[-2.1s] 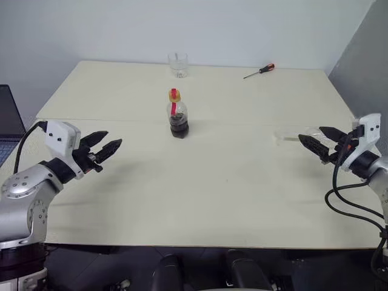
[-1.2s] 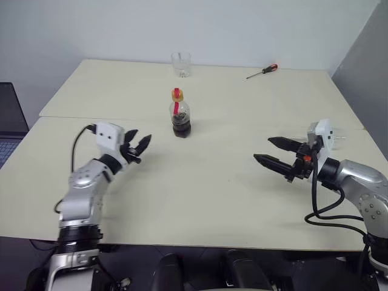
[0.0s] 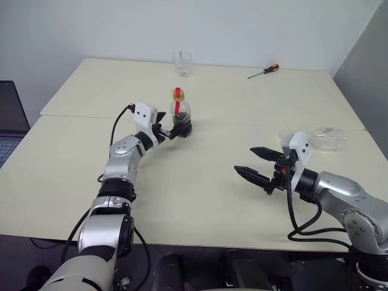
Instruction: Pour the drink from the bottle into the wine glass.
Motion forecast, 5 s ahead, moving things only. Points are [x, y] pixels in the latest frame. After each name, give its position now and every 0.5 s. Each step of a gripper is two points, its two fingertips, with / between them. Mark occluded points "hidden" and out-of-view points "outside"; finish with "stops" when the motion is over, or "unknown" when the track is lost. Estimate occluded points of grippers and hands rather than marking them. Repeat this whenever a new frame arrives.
plastic bottle of dark drink: [181, 115] [181, 115] [183, 115] [182, 115] [195, 130] [212, 147] [215, 151] [217, 152] stops
yellow bottle cap with red tape: [178, 94] [178, 94] [181, 94] [178, 93] [193, 107] [215, 124] [221, 129] [223, 131] [225, 133] stops
left gripper: [166, 112]/[187, 124] [171, 112]/[191, 122] [175, 109]/[195, 116] [175, 108]/[194, 113] [193, 124]/[207, 131] [216, 143]/[225, 152] [221, 148]/[229, 158] [223, 149]/[230, 159] stops
right gripper: [234, 166]/[250, 149] [235, 166]/[252, 148] [236, 166]/[253, 148] [237, 162]/[255, 145] [233, 142]/[254, 128] [227, 130]/[250, 118] [225, 137]/[246, 124] [224, 132]/[238, 122] [222, 126]/[231, 121] [223, 123]/[229, 120] [219, 127]/[232, 119]

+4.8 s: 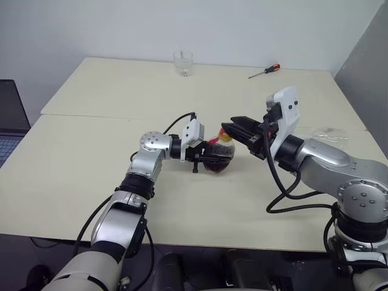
plastic bottle of dark drink: [219, 152] [220, 152] [221, 152] [223, 157] [223, 156] [230, 148] [238, 142] [238, 144] [236, 148] [235, 153] [236, 154]
yellow bottle cap with red tape: [226, 133] [228, 133] [229, 132] [235, 139] [233, 138] [239, 129] [244, 118] [245, 121] [243, 126] [241, 132] [240, 133]
left gripper: [226, 149]/[232, 159] [227, 149]/[233, 159] [227, 149]/[233, 159] [231, 154]/[235, 164] [230, 153]/[235, 163] [236, 147]/[242, 156] [245, 139]/[252, 147] [244, 142]/[250, 151] [243, 146]/[249, 155] [242, 151]/[248, 160] [243, 152]/[249, 161]
right gripper: [221, 124]/[230, 118] [215, 133]/[235, 121] [220, 133]/[233, 126] [229, 144]/[237, 131] [231, 141]/[236, 125] [241, 119]/[256, 99] [226, 113]/[253, 101] [229, 118]/[256, 110] [231, 127]/[249, 116] [233, 136]/[242, 122] [234, 137]/[240, 121]

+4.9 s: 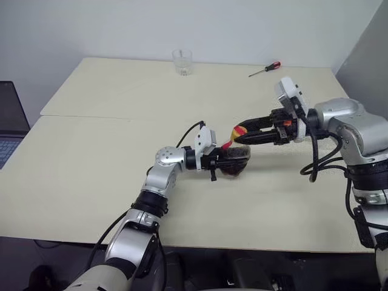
plastic bottle of dark drink: [235, 155] [240, 153] [245, 151] [244, 149] [244, 147] stops
yellow bottle cap with red tape: [239, 133] [244, 132] [249, 129] [251, 125] [250, 124] [251, 123] [252, 124] [250, 124] stops
left gripper: [242, 152]/[248, 161] [247, 151]/[253, 160] [251, 149]/[258, 158] [251, 147]/[258, 156] [250, 146]/[257, 155] [251, 146]/[258, 154] [253, 145]/[259, 154] [252, 144]/[258, 153] stops
right gripper: [234, 140]/[238, 125] [234, 123]/[250, 106] [233, 111]/[259, 97] [229, 120]/[257, 112] [229, 116]/[257, 110] [232, 113]/[260, 109] [236, 115]/[264, 112] [248, 133]/[275, 127] [232, 133]/[256, 121] [221, 122]/[247, 113] [216, 115]/[242, 107]

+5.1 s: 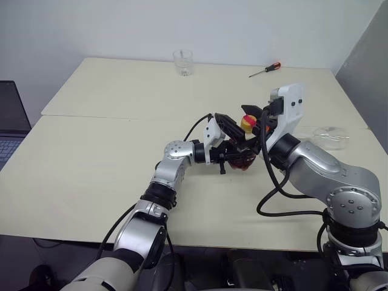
right gripper: [215, 113]/[241, 105] [229, 111]/[240, 107] [230, 114]/[238, 108] [228, 119]/[233, 111] [223, 128]/[233, 109] [235, 117]/[252, 98] [235, 115]/[259, 101] [230, 117]/[256, 108] [228, 117]/[254, 109] [227, 114]/[253, 106] [228, 113]/[251, 106]

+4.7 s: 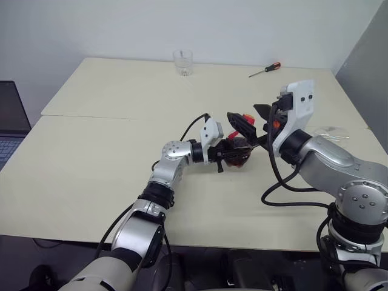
plastic bottle of dark drink: [240, 144] [240, 143] [240, 143] [240, 143] [241, 143] [239, 144] [236, 145] [236, 145] [237, 144] [235, 141] [231, 137]
yellow bottle cap with red tape: [247, 121] [247, 120] [247, 120] [247, 120] [248, 120] [248, 120] [246, 122] [247, 122] [249, 121] [265, 122] [280, 125]
left gripper: [246, 141]/[252, 150] [246, 141]/[252, 149] [246, 141]/[252, 149] [246, 140]/[252, 149] [246, 140]/[252, 148] [245, 140]/[252, 149] [242, 141]/[248, 150] [242, 141]/[248, 150] [243, 139]/[250, 148] [240, 137]/[248, 145] [235, 134]/[243, 141]
right gripper: [227, 113]/[253, 105] [228, 113]/[250, 107] [229, 114]/[248, 108] [232, 114]/[251, 108] [234, 113]/[252, 107] [237, 114]/[252, 108] [246, 116]/[250, 115] [248, 116]/[252, 115] [250, 115]/[254, 113] [273, 114]/[277, 112] [295, 115]/[299, 112]

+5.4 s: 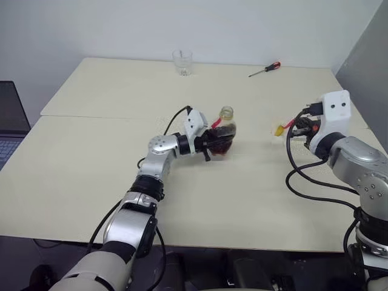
plastic bottle of dark drink: [222, 133] [169, 118] [161, 120] [147, 120] [133, 120] [128, 123] [130, 126] [128, 126] [125, 127] [124, 127] [122, 128]
yellow bottle cap with red tape: [279, 130] [319, 165] [316, 170] [316, 169] hidden hidden hidden hidden [312, 170] [311, 169] [311, 166]
clear wine glass: [316, 138] [316, 138] [316, 138] [316, 138] [315, 138] [315, 138] [315, 139] [315, 139] [312, 138] [312, 137] [316, 102]
left gripper: [225, 130]/[234, 136] [166, 113]/[180, 119] [158, 114]/[173, 119] [142, 114]/[158, 119] [126, 120]/[143, 125] [117, 136]/[138, 140] [122, 162]/[145, 169] [195, 145]/[210, 164] [210, 146]/[219, 171] [207, 143]/[216, 167] [189, 137]/[201, 161]
right gripper: [293, 121]/[297, 118] [328, 159]/[332, 156] [309, 169]/[320, 160] [275, 164]/[296, 146] [239, 155]/[257, 135] [245, 151]/[265, 136] [259, 150]/[278, 150] [288, 135]/[295, 138] [291, 123]/[299, 133] [296, 119]/[301, 132] [300, 104]/[303, 111]

